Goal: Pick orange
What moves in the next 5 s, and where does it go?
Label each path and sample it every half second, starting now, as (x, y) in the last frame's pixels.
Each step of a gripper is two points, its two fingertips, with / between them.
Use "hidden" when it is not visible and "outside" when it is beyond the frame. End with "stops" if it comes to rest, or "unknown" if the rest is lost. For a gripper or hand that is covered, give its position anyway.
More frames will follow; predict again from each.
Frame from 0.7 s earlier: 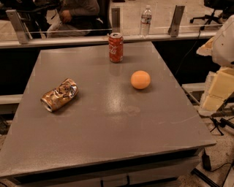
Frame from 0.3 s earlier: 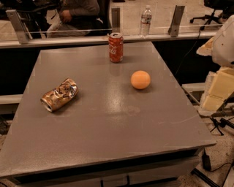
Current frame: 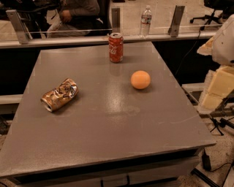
orange: (140, 80) (140, 80) (140, 80) (140, 80) (140, 80) (140, 80) (140, 80) (140, 80) (140, 76) (140, 68) (139, 56)
robot gripper: (203, 111)/(199, 51) (187, 96)/(190, 47) (172, 90)/(179, 47) (159, 87)/(167, 51) (150, 87)/(158, 54) (143, 89)/(150, 56) (139, 91)/(144, 59) (138, 87)/(140, 68) (137, 82)/(137, 67) (136, 74)/(136, 59) (136, 62)/(136, 47)

